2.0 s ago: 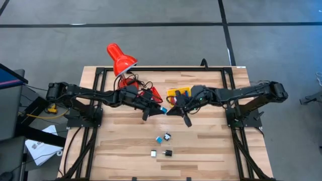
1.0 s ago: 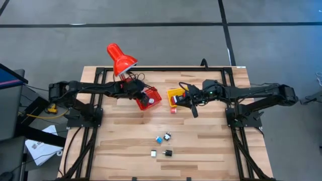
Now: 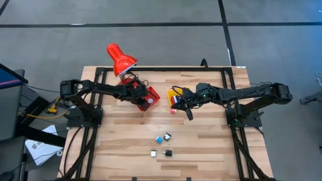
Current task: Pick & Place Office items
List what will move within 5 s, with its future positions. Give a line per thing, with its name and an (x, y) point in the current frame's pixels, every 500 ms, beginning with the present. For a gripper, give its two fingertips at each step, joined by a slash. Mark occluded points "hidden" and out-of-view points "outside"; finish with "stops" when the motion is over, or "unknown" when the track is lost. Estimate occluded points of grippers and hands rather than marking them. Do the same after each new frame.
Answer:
robot's left gripper: (141, 100)/(144, 102) (141, 100)/(144, 102) (141, 101)/(144, 103) (141, 100)/(146, 104) (142, 100)/(147, 104) (148, 110)/(151, 115) (151, 122)/(152, 129) (151, 128)/(150, 136) (153, 133)/(149, 141) (155, 149)/(149, 154) (157, 151)/(152, 154)

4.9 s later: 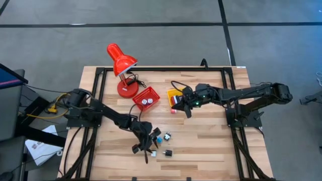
white charger plug: (153, 153) (154, 153) (154, 153) (154, 154) (153, 156) (154, 156) (155, 155) (155, 130) (155, 106) hidden hidden
robot's left gripper: (158, 149)/(152, 153) (156, 152)/(151, 155) (157, 151)/(151, 155) (156, 152)/(151, 156) (155, 156)/(150, 160) (156, 155)/(152, 158) (156, 155)/(153, 158) (158, 134)/(157, 139) (153, 102)/(155, 104) (146, 96)/(149, 97) (141, 103)/(144, 104)
robot's right gripper: (172, 108)/(172, 108) (172, 111)/(172, 111) (172, 112)/(172, 112) (172, 112)/(172, 112) (172, 112)/(172, 112) (172, 112)/(172, 112) (172, 112)/(172, 112) (173, 109)/(173, 109) (177, 97)/(177, 97) stops

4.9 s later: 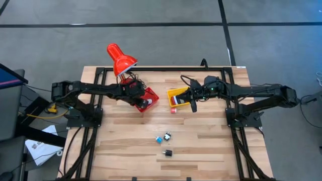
white charger plug: hidden hidden hidden (154, 109) (160, 112) (164, 112) stops
robot's left gripper: (139, 103)/(142, 104) (142, 100)/(145, 101) (141, 99)/(144, 101) (149, 103)/(151, 106) (161, 114)/(162, 117) (164, 114)/(165, 115) stops
robot's right gripper: (177, 97)/(177, 97) (177, 96)/(177, 96) (177, 96)/(177, 96) (169, 100)/(169, 100) (168, 112)/(167, 106) (167, 116)/(166, 106) (167, 117)/(166, 109) stops

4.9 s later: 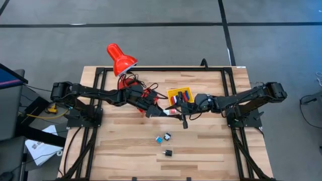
white charger plug: (166, 112) (169, 108) (173, 102) (170, 103) stops
robot's left gripper: (166, 113)/(167, 115) (166, 106)/(166, 109) (166, 99)/(168, 101) (167, 101)/(168, 103) stops
robot's right gripper: (166, 116)/(165, 110) (168, 111)/(168, 106) (172, 106)/(172, 101) (170, 105)/(171, 100) (168, 107)/(169, 102) (167, 105)/(168, 100) (167, 106)/(168, 101) (167, 106)/(168, 101) (167, 106)/(168, 101) (167, 106)/(168, 101) (167, 109)/(168, 100)

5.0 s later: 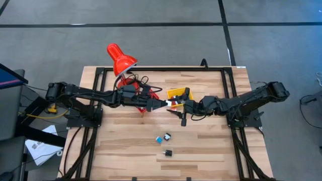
white charger plug: (168, 103) (161, 102) (152, 99) hidden hidden hidden hidden hidden hidden (144, 98) (144, 98)
robot's left gripper: (167, 102)/(168, 103) (162, 101)/(164, 103) (145, 95)/(148, 97) (140, 97)/(144, 99) (141, 100)/(144, 102) (141, 101)/(145, 103) (141, 100)/(147, 103) (143, 97)/(148, 100) (148, 100)/(151, 103) (148, 110)/(152, 116) (148, 115)/(151, 123)
robot's right gripper: (167, 109)/(168, 100) (178, 109)/(179, 95) (182, 107)/(184, 94) (174, 109)/(176, 97) (175, 109)/(176, 97) (175, 109)/(176, 97) (175, 109)/(176, 97) (174, 108)/(176, 96) (170, 109)/(172, 98) (167, 119)/(170, 109) (166, 133)/(169, 124)

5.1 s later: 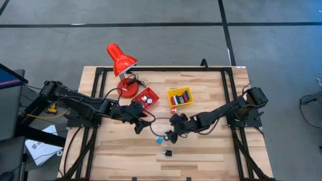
blue charger plug: (159, 140) (159, 140) (159, 140) (159, 140) (159, 140) (159, 140) (159, 140) (158, 128) hidden hidden hidden
robot's left gripper: (147, 116)/(151, 123) (147, 118)/(151, 126) (149, 125)/(148, 136) (160, 133)/(157, 143) (161, 135)/(157, 145) (160, 137)/(156, 145) (160, 138)/(157, 144) (159, 131)/(158, 135) (150, 106)/(152, 109) (140, 102)/(143, 105) (143, 104)/(146, 106)
robot's right gripper: (166, 133)/(170, 125) (165, 136)/(172, 132) (169, 143)/(174, 136) (183, 138)/(188, 129) (189, 134)/(194, 126) (189, 134)/(194, 126) (188, 132)/(193, 124) (188, 131)/(193, 123) (186, 126)/(191, 118) (185, 123)/(190, 116) (185, 123)/(190, 115)

